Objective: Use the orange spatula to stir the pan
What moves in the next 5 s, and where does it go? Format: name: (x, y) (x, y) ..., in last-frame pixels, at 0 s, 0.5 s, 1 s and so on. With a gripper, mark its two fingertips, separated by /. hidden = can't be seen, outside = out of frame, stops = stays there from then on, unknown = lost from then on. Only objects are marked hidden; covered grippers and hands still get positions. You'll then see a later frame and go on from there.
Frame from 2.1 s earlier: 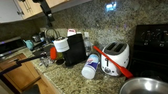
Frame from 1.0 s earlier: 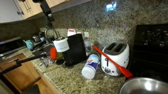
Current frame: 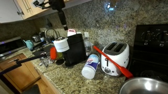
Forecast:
gripper: (67, 29)/(65, 25) (71, 43)/(73, 36) (71, 50)/(79, 43) (72, 51)/(80, 43) (76, 44)/(85, 37) (85, 46)/(95, 39) (90, 52)/(100, 47) (92, 51)/(101, 46) (92, 51)/(101, 46) (95, 53)/(101, 49) (99, 52)/(100, 51)

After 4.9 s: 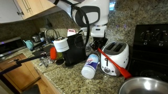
orange spatula: (116, 65) (117, 64) (117, 62) (117, 62) (116, 63) (116, 64) stops
gripper: (97, 52)/(100, 51) (100, 50)/(101, 49) (101, 45)/(102, 44) (100, 46)/(101, 46) (98, 50)/(99, 49) (95, 52)/(102, 49) (96, 54)/(106, 49) (94, 53)/(103, 49) (92, 52)/(101, 48) (93, 54)/(102, 50) (96, 54)/(100, 52)

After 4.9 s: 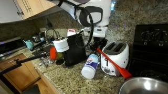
gripper: (95, 54)/(100, 51) (98, 52)/(99, 52) (98, 52)/(99, 51) (94, 54)/(100, 52) (96, 58)/(105, 54) (96, 58)/(106, 54) (96, 58)/(105, 54) (96, 58)/(103, 55) (99, 58)/(101, 57) (100, 57)/(101, 57) (102, 53)/(102, 53)

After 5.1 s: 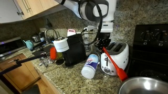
gripper: (101, 53)/(103, 53) (98, 56)/(104, 52) (99, 58)/(107, 53) (101, 65)/(111, 60) (102, 65)/(111, 61) (102, 65)/(111, 61) (103, 67)/(113, 64) (103, 67)/(113, 63) (106, 65)/(112, 62) (108, 63)/(110, 62) (108, 63)/(110, 62)

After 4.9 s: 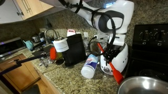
orange spatula: (112, 66) (111, 62) (111, 59) (110, 57) (112, 65) (116, 72) (118, 76) (120, 79) (124, 82) (125, 80) (125, 75)
stainless steel pan: (146, 88) (146, 88) (146, 88) (146, 88) (146, 88) (146, 88) (146, 88) (147, 88) (149, 88) (151, 87) (153, 87)
gripper: (108, 63)/(110, 62) (108, 61)/(110, 61) (106, 54)/(108, 53) (103, 50)/(104, 49) (105, 57)/(107, 56) (109, 64)/(111, 63) (111, 65)/(113, 64) (113, 70)/(115, 69) (118, 75)/(121, 75) (119, 73)/(121, 72) (115, 66)/(117, 65)

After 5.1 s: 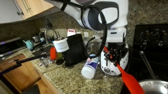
orange spatula: (125, 74) (127, 74) (129, 78) (136, 82) (137, 77) (133, 75) (130, 73) (134, 78) (143, 80) (139, 75) (131, 72)
gripper: (116, 65)/(118, 64) (120, 65)/(122, 64) (120, 70)/(122, 69) (131, 76)/(134, 75) (129, 69)/(132, 68) (119, 60)/(121, 59) (120, 62)/(123, 61) (126, 71)/(129, 70) (138, 75)/(142, 74) (130, 66)/(132, 65) (121, 62)/(123, 61)

